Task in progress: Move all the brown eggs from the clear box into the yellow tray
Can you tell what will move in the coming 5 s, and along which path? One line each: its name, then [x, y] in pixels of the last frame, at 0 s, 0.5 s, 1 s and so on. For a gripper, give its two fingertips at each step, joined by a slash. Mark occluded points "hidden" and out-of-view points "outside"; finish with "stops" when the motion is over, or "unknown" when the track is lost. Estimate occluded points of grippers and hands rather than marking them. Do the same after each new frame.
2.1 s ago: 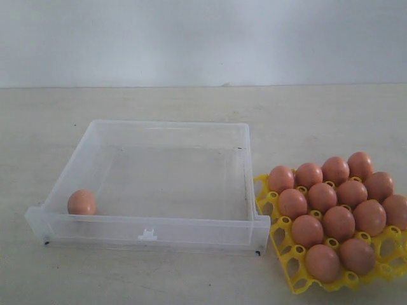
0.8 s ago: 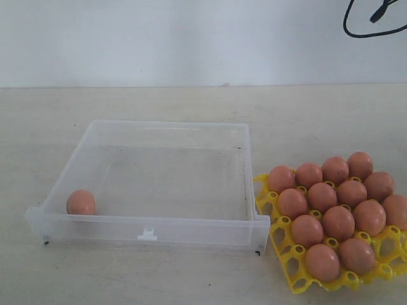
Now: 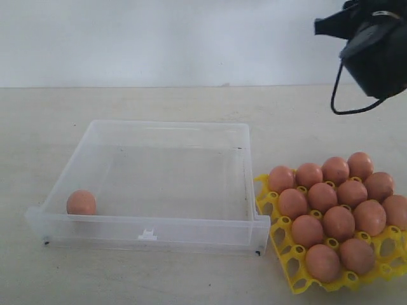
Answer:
brown egg: hidden hidden [406, 80] [398, 128] [392, 187] [399, 219] [393, 225] [393, 228] [390, 231] [389, 245] [389, 248]
robot's right gripper: [366, 4]/[398, 1] outside [406, 93]/outside [398, 131]/outside [390, 213]/outside [398, 227]/outside [389, 240]/outside [387, 246]/outside [386, 244]/outside [382, 242]/outside [360, 69]/[360, 69]

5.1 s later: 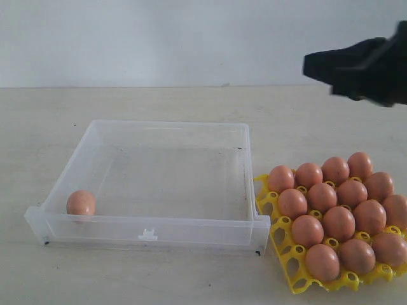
brown egg: [81, 205] [81, 205] [81, 205] [81, 205] [83, 205] [90, 200] [106, 149] hidden hidden hidden hidden
robot's right gripper: [306, 58]/[306, 58] [212, 94]/[212, 94] [134, 152]/[134, 152] [53, 162]/[94, 158] [68, 197]/[107, 189] [75, 201]/[104, 196] [107, 170]/[134, 162] [247, 82]/[274, 78] outside outside outside

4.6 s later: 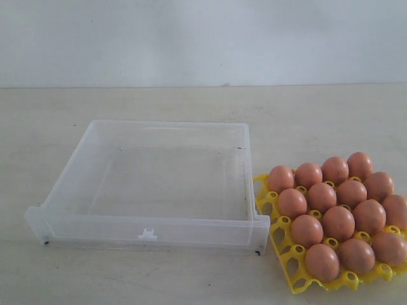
brown egg: hidden [406, 194] hidden hidden hidden hidden [406, 237] stops

